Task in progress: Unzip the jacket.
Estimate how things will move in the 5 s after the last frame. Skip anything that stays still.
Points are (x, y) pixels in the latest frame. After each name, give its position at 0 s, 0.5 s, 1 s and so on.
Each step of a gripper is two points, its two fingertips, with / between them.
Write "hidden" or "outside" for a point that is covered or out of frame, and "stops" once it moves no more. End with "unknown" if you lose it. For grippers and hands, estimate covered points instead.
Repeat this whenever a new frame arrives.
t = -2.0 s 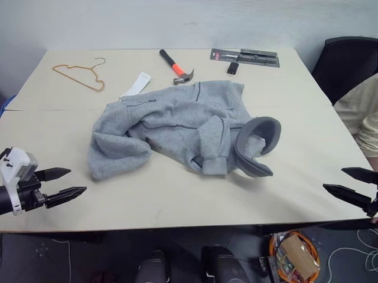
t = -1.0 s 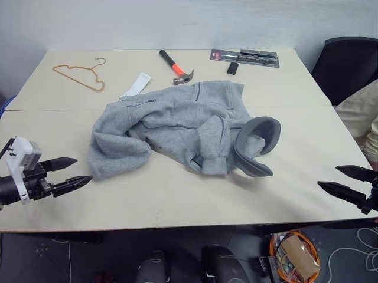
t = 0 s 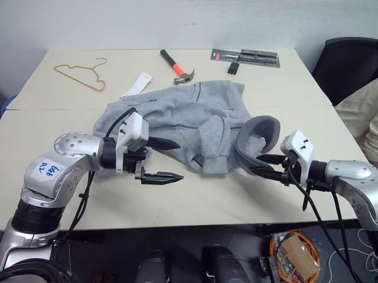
gray hooded zip jacket: (177, 129) (179, 129) (181, 129) (180, 129) (177, 129) (175, 129) (175, 131) (183, 134) stops
gray curved padded visor: (258, 145) (301, 155) (345, 165) (363, 168) (361, 165) (360, 163) (361, 165) (364, 170) (361, 167) stops
white paper tags: (137, 85) (139, 85) (141, 85) (140, 86) (136, 86) (134, 87) (134, 88) (133, 92) (128, 93) stops
left gripper: (181, 147)/(184, 177) (186, 145)/(189, 176) (191, 143)/(194, 175) (177, 144)/(180, 174) (150, 149)/(152, 176) (126, 154)/(127, 173) (89, 151)/(89, 154) (65, 123)/(66, 131) (56, 136)/(60, 162) (108, 129)/(110, 159) (143, 124)/(142, 157)
right gripper: (255, 157)/(249, 169) (289, 164)/(283, 171) (323, 170)/(318, 174) (321, 158)/(314, 166) (273, 145)/(271, 163) (246, 143)/(247, 161) (260, 159)/(260, 165) (276, 162)/(276, 171) (272, 160)/(270, 182) (242, 142)/(241, 152) (220, 138)/(220, 141)

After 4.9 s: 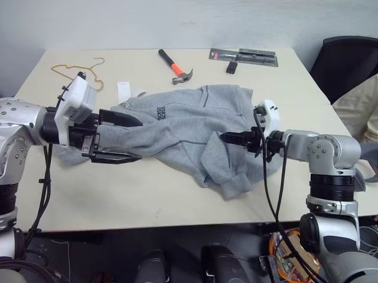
gray hooded zip jacket: (181, 136) (184, 137) (184, 151) (185, 152) (183, 154) (182, 156) (182, 168) (184, 173) (185, 179) stops
white paper tags: (126, 93) (129, 92) (115, 106) (110, 108) (111, 109) (112, 110) (118, 113) (126, 118) (134, 123) stops
left gripper: (143, 124)/(142, 157) (141, 123)/(141, 155) (145, 125)/(145, 156) (159, 149)/(154, 180) (151, 163)/(147, 184) (142, 178)/(140, 188) (122, 198)/(121, 200) (124, 196)/(118, 213) (126, 193)/(116, 226) (138, 154)/(131, 174) (148, 116)/(145, 120)
right gripper: (220, 135)/(220, 138) (219, 150)/(220, 153) (242, 241)/(241, 249) (242, 207)/(239, 229) (258, 198)/(257, 215) (274, 189)/(274, 201) (296, 206)/(298, 211) (293, 201)/(299, 220) (291, 196)/(301, 229) (280, 171)/(282, 206) (268, 148)/(260, 183)

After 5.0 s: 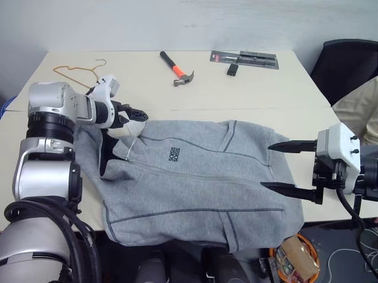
gray hooded zip jacket: (187, 180) (187, 180) (187, 180) (191, 175) stops
white paper tags: (136, 124) (137, 122) (142, 117) (148, 91) (144, 95) (137, 105) (134, 112) (134, 113) (136, 113) (140, 114) (141, 113)
left gripper: (148, 116)/(145, 120) (149, 137)/(146, 141) (142, 131)/(140, 135) (147, 105)/(144, 108) (147, 108)/(146, 111) (147, 117)/(147, 121) (145, 103)/(143, 107) (140, 109)/(138, 114) (144, 117)/(141, 121) (148, 122)/(146, 125) (153, 119)/(151, 124)
right gripper: (268, 148)/(260, 183) (250, 150)/(242, 185) (251, 150)/(242, 185) (256, 151)/(246, 185) (258, 149)/(247, 183) (258, 147)/(247, 181) (256, 147)/(246, 181) (252, 149)/(241, 183) (251, 150)/(240, 184) (252, 148)/(240, 182) (252, 144)/(242, 180)

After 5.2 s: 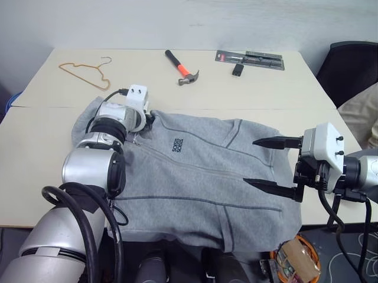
white paper tags: (142, 113) (141, 115) (142, 114) (143, 113) (140, 113) (136, 113) (143, 112) (150, 112) (149, 106) (142, 82) (173, 117)
left gripper: (155, 117)/(152, 123) (146, 121)/(145, 126) (151, 123)/(149, 127) (154, 130)/(152, 133) (146, 125)/(145, 129) (139, 120)/(137, 125) (143, 121)/(141, 125) (148, 122)/(146, 127) (148, 118)/(146, 122) (141, 93)/(139, 95) (164, 121)/(162, 123)
right gripper: (252, 143)/(243, 179) (252, 145)/(243, 180) (251, 144)/(242, 180) (251, 147)/(241, 182) (248, 147)/(239, 182) (245, 146)/(237, 182) (244, 149)/(235, 185) (244, 153)/(234, 189) (243, 155)/(232, 192) (243, 152)/(234, 188) (245, 149)/(236, 185)

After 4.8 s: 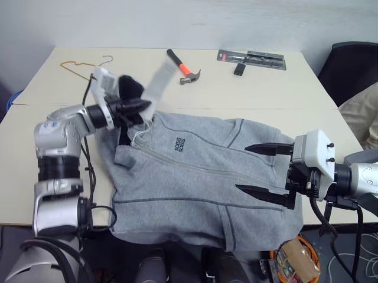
gray hooded zip jacket: (196, 174) (198, 176) (194, 174) (191, 173) (188, 172) (186, 172) (188, 172) (190, 172) (190, 172) (194, 174) (196, 175)
gray curved padded visor: (366, 173) (365, 172) (362, 169) (359, 167) (357, 165) (356, 163) (357, 165) (359, 166) (360, 166) (362, 170) (363, 172)
white paper tags: (157, 88) (188, 144) (183, 139) (179, 139) (176, 138) (176, 136) (184, 135) (201, 137) (212, 140) (222, 141) (216, 144)
left gripper: (151, 102)/(149, 104) (168, 133)/(167, 136) (135, 110)/(136, 118) (133, 124)/(134, 136) (131, 137)/(132, 153) (130, 140)/(132, 157) (129, 138)/(130, 155) (133, 136)/(133, 152) (147, 133)/(146, 149) (154, 141)/(151, 154) (154, 147)/(151, 160)
right gripper: (245, 149)/(235, 185) (244, 149)/(236, 184) (235, 147)/(226, 180) (211, 138)/(203, 168) (188, 129)/(180, 155) (178, 127)/(170, 145) (182, 132)/(178, 141) (198, 136)/(197, 140) (209, 138)/(208, 142) (230, 139)/(229, 142) (273, 135)/(272, 139)

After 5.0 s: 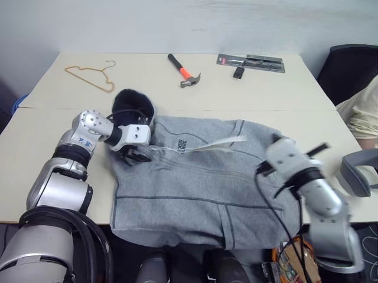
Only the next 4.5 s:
white paper tags: (216, 144) (197, 162) (195, 165) (197, 165) (199, 165) (203, 158) (204, 155) (204, 154) (210, 151) (219, 145)
left gripper: (154, 147)/(151, 160) (147, 145)/(145, 161) (148, 147)/(145, 164) (151, 148)/(148, 164) (151, 149)/(147, 166) (154, 150)/(149, 166) (156, 152)/(151, 167) (156, 155)/(152, 171) (157, 155)/(155, 169) (158, 152)/(156, 163)
right gripper: (273, 135)/(272, 139) (240, 129)/(230, 143) (198, 145)/(182, 168) (186, 149)/(171, 173) (176, 162)/(166, 185) (198, 145)/(184, 168) (198, 142)/(188, 158) (196, 147)/(191, 154) (216, 147)/(213, 151) (262, 146)/(258, 150)

